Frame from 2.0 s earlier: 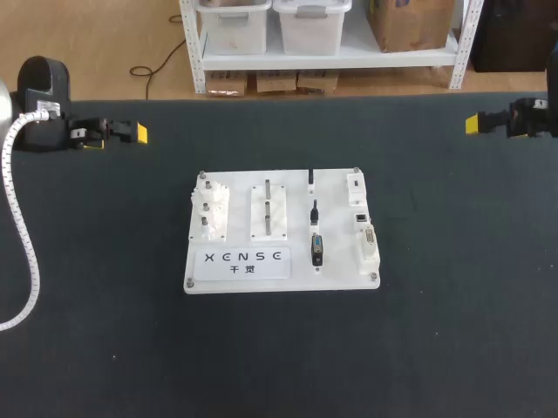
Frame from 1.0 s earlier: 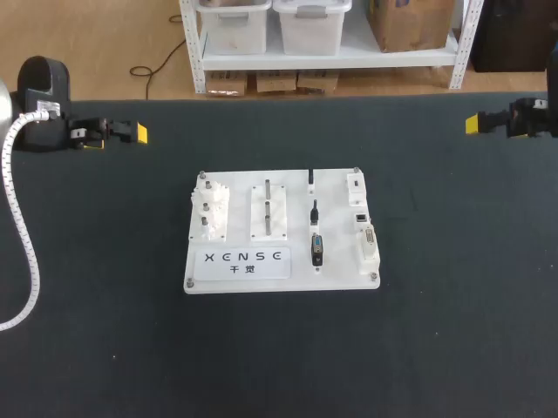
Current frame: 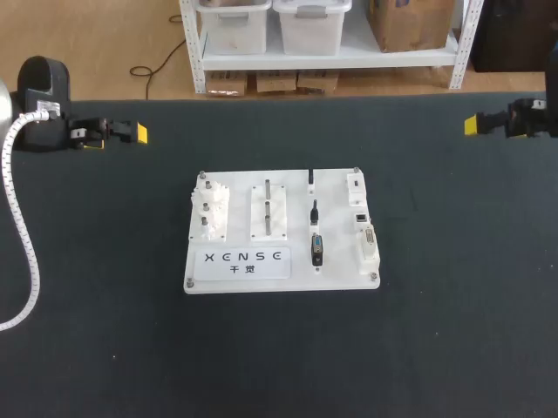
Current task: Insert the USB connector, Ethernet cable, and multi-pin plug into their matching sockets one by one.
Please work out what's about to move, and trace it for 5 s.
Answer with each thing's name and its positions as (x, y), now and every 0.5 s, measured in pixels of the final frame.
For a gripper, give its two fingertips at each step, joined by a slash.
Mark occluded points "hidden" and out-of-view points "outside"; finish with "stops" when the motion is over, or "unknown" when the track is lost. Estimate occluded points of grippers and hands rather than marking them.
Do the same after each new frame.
robot's right gripper: (468, 129)/(505, 132) (389, 107)/(431, 103) (322, 138)/(369, 133) (312, 163)/(360, 156) (312, 163)/(359, 157) (300, 167)/(348, 160) (284, 170)/(332, 167) (286, 177)/(329, 177) (299, 179)/(322, 179) (304, 180)/(321, 180) (311, 179)/(316, 179)

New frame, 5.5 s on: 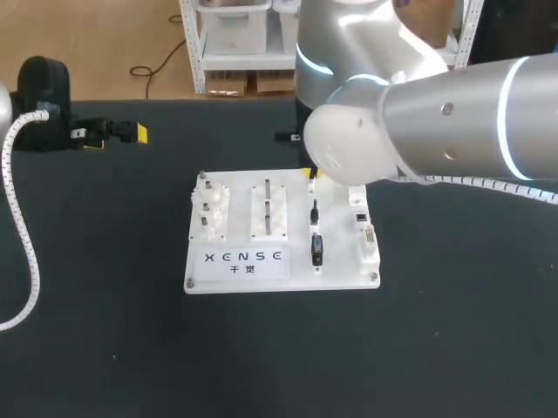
black USB connector: (313, 172) (320, 165) (340, 170) (355, 173) (361, 174) (360, 174) (358, 175) stops
robot's right gripper: (311, 174)/(316, 174) (318, 166)/(323, 166) (340, 173)/(345, 173) (355, 174)/(360, 174) (359, 177)/(364, 176) (359, 176)/(364, 176) (358, 177)/(363, 177) (359, 181)/(364, 181) (358, 181)/(363, 181) (347, 176)/(365, 175) (314, 164)/(364, 162)

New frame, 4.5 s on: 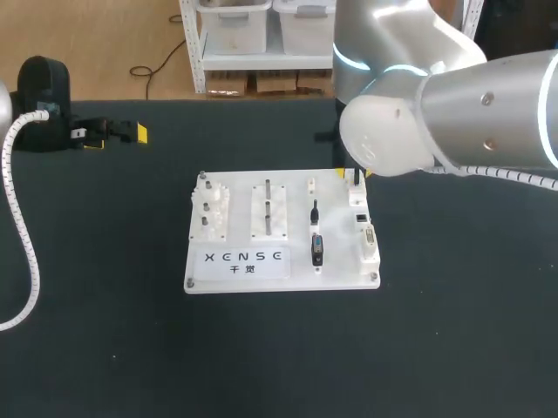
black Ethernet plug: (315, 213) (315, 213) (315, 213) (315, 213) (315, 213) (315, 213) (315, 213) (318, 211) (331, 206) (344, 200) (353, 202)
robot's right gripper: (347, 176)/(365, 175) (314, 164)/(364, 162) (295, 189)/(346, 186) (289, 210)/(340, 206) (292, 218)/(338, 214) (304, 218)/(324, 216) (309, 218)/(320, 217) (311, 216)/(319, 215) (315, 206)/(323, 205) (339, 205)/(347, 204) (354, 208)/(362, 208)

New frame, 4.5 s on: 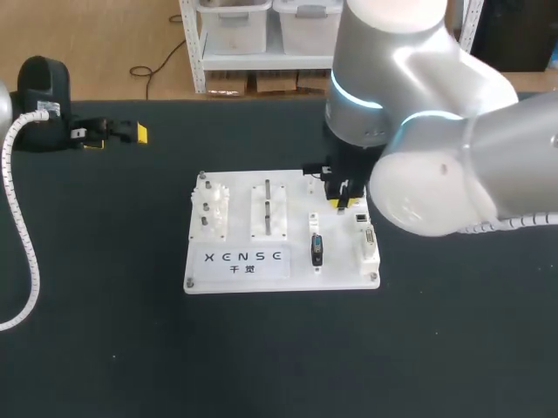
black Ethernet plug: (344, 200) (353, 202) (363, 205) stops
robot's right gripper: (339, 205)/(347, 204) (354, 208)/(362, 208) (359, 209)/(367, 209) (362, 210)/(370, 210) stops

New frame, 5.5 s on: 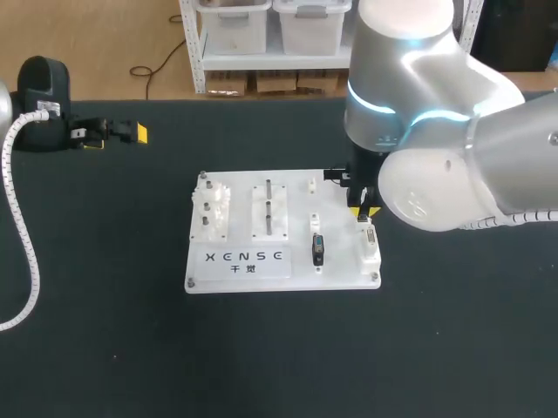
robot's right gripper: (361, 214)/(369, 213) (342, 202)/(380, 200) (318, 192)/(370, 186) (297, 206)/(351, 197) (290, 234)/(345, 226) (295, 246)/(350, 238) (296, 245)/(350, 238) (298, 249)/(353, 244) (297, 249)/(352, 245) (306, 251)/(344, 248) (311, 251)/(338, 248)

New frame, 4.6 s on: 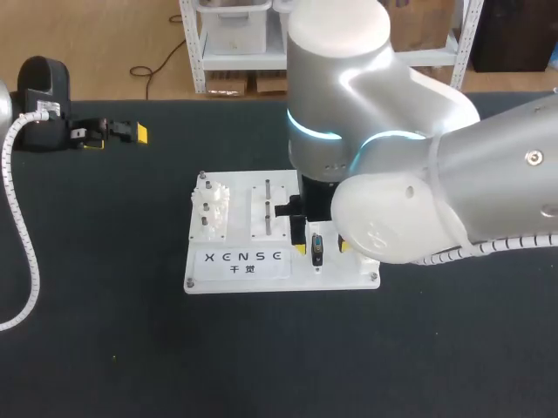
black and blue multi-pin plug: (317, 250) (317, 250) (317, 250) (318, 250) (319, 248) (325, 237) (345, 225) (359, 228) (372, 231) stops
robot's right gripper: (308, 251)/(342, 248) (312, 250)/(337, 247) (312, 252)/(336, 250) (314, 253)/(332, 251) (315, 254)/(325, 252) (321, 241)/(332, 240) (341, 228)/(352, 227) (366, 232)/(376, 231) (374, 234)/(385, 234) stops

